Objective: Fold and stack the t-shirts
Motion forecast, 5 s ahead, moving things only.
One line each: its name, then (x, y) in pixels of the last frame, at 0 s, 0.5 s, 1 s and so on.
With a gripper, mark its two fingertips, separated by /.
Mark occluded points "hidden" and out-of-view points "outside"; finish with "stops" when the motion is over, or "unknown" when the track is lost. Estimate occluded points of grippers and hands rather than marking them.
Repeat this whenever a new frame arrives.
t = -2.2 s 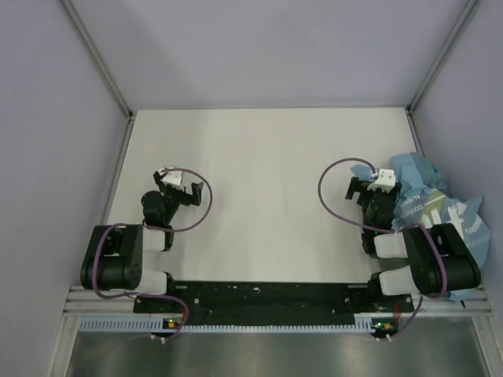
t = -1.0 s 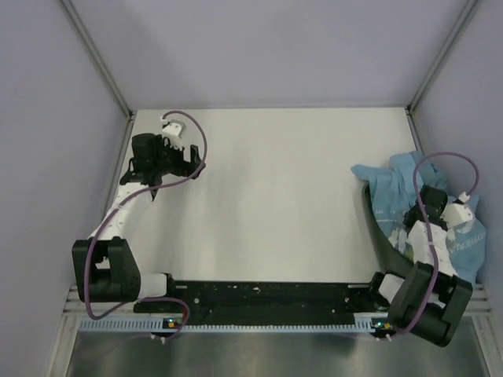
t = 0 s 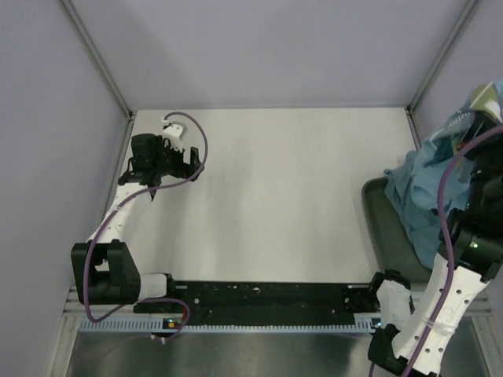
light blue printed t-shirt: (450, 161) (286, 137) (255, 177) (254, 182) (253, 181) (261, 186) (271, 208) (274, 212) (275, 212) (275, 212) (274, 207)
robot's left gripper: (182, 159)/(204, 167) (161, 149)/(186, 156) (161, 155)/(183, 165) (207, 216)/(213, 236) (210, 219)/(210, 219) (143, 128)/(143, 128) (146, 156)/(146, 156) (175, 181)/(175, 181) stops
robot's right gripper: (482, 108)/(483, 108) (289, 98)/(289, 98) (266, 142)/(287, 135) (284, 204)/(302, 200) (284, 197)/(285, 197) (329, 142)/(330, 142) (337, 157)/(337, 157) (316, 165)/(335, 161) (312, 210)/(324, 209) (316, 213)/(317, 213) (322, 190)/(323, 190)

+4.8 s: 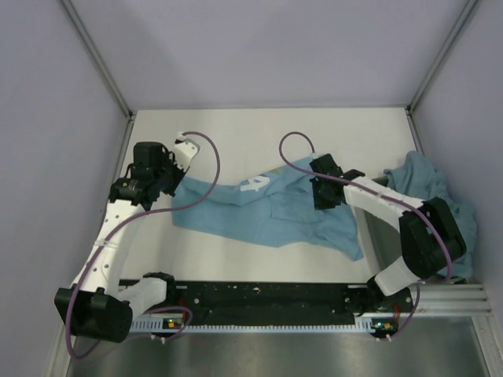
light blue printed t-shirt: (275, 212) (279, 197) (292, 195) (274, 203) (268, 188) (266, 173) (266, 172) (266, 171) (266, 171) (266, 170) (261, 170)
robot's left gripper: (177, 179)/(177, 179) (160, 154)/(160, 154) (119, 149)/(119, 149) (130, 133)/(130, 133) (181, 123)/(181, 123) (187, 115)/(187, 115) (174, 109)/(195, 121) (169, 172)/(180, 194) (171, 188)/(176, 209) (172, 196)/(172, 196) (147, 157)/(147, 157)
robot's right gripper: (319, 207)/(320, 206) (368, 126)/(369, 126) (434, 128)/(434, 128) (433, 93)/(434, 93) (315, 89)/(315, 89) (319, 91)/(319, 91) (319, 99)/(341, 107) (317, 193)/(343, 193) (317, 241)/(329, 242) (323, 237)/(323, 237) (352, 181)/(353, 181)

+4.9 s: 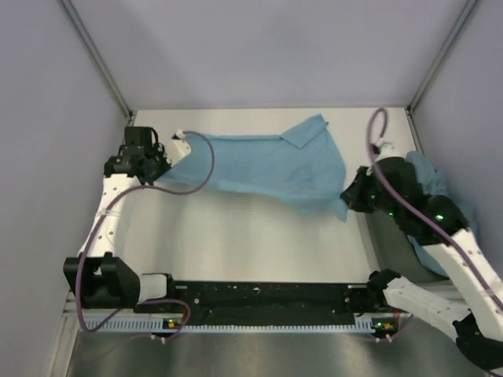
light blue printed t-shirt: (269, 165) (209, 205) (214, 229) (214, 230) (241, 218) (248, 215) (248, 215) (246, 208) (262, 205) (268, 189) (273, 85)
robot's left gripper: (153, 172)/(153, 172) (117, 125)/(117, 125) (146, 153)/(146, 153) (144, 163)/(144, 163) (178, 178)/(178, 178) (182, 183)/(182, 183) (181, 183)/(181, 183) (179, 183)/(179, 183) (189, 193)/(189, 193) (183, 154)/(183, 154) (148, 31)/(148, 31)
robot's right gripper: (342, 195)/(343, 195) (424, 138)/(425, 138) (265, 247)/(273, 229) (262, 243)/(263, 241) (322, 175)/(326, 173) (282, 249)/(282, 220) (287, 281)/(273, 260) (278, 247)/(277, 247) (341, 186)/(341, 185) (346, 125)/(346, 125) outside

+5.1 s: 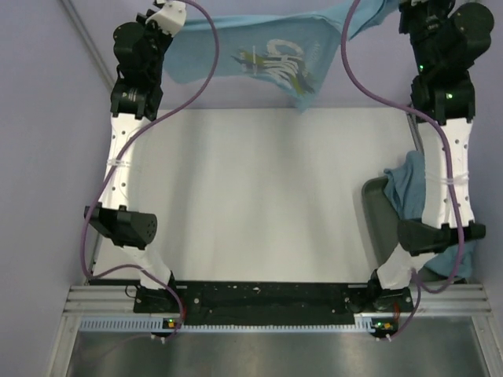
light blue printed t-shirt: (275, 49) (263, 133) (262, 209) (261, 206) (261, 203) (261, 201) (262, 199) (262, 198) (262, 197) (262, 194) (262, 191)
robot's left gripper: (146, 24)/(146, 24) (171, 155)/(171, 155) (166, 223)/(166, 223) (168, 215)/(168, 215) (166, 216)/(166, 216) (158, 187)/(166, 192) (192, 217)/(195, 225) (195, 218)/(195, 219) (189, 208)/(190, 208) (190, 193)/(190, 193) (185, 191)/(186, 192)
robot's right gripper: outside (339, 178)/(339, 178) (315, 234)/(315, 233) (321, 205)/(321, 205) (327, 200)/(327, 200) (326, 194)/(327, 194) (326, 195)/(326, 195) (327, 195)/(327, 195) (327, 195)/(327, 195) (331, 190)/(332, 190) (328, 178)/(328, 177)

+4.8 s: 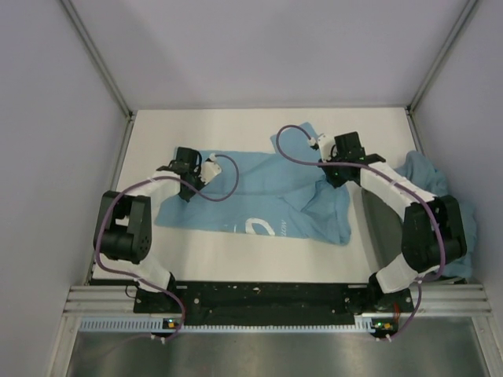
light blue printed t-shirt: (262, 191) (262, 191) (262, 191) (261, 190) (258, 198) stops
robot's left gripper: (186, 194)/(186, 194) (171, 172)/(180, 180) (163, 192)/(172, 205) (170, 218)/(170, 219) (160, 233)/(160, 233) (188, 183)/(194, 195) (285, 217)/(285, 228) (295, 218)/(295, 228) (294, 220)/(294, 220) (275, 189)/(275, 189) (262, 186)/(268, 193)
robot's right gripper: (330, 181)/(330, 180) (327, 169)/(336, 164) (336, 193)/(353, 191) (336, 232)/(338, 232) (344, 237)/(344, 238) (344, 209)/(355, 210) (330, 221)/(331, 221) (333, 228)/(333, 228) stops

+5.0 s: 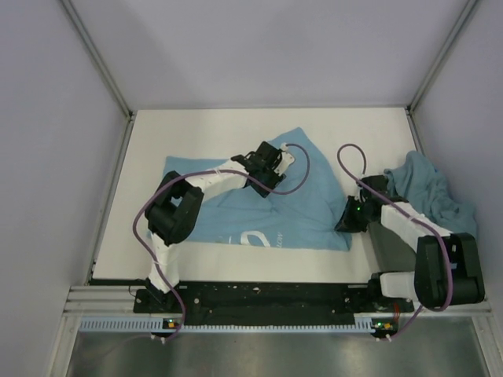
light blue printed t-shirt: (257, 200) (257, 200) (257, 200) (257, 208) (257, 222) (257, 223) (257, 223) (257, 223) (253, 227) (252, 235) (252, 241)
robot's left gripper: (261, 185)/(268, 193) (219, 181)/(225, 194) (164, 221)/(169, 236) (162, 244)/(162, 244) (149, 247)/(155, 267) (155, 192)/(170, 210) (154, 174)/(173, 179) (166, 182)/(176, 183) (170, 181)/(170, 181) (164, 205)/(164, 205) (160, 209)/(160, 209)
robot's right gripper: (336, 228)/(338, 229) (343, 222)/(359, 227) (343, 246)/(349, 249) (341, 249)/(341, 249) (351, 262)/(358, 265) (329, 192)/(346, 193) (295, 144)/(311, 141) (295, 149)/(299, 149) (305, 170)/(305, 170) (336, 237)/(336, 237) (336, 246)/(337, 246)

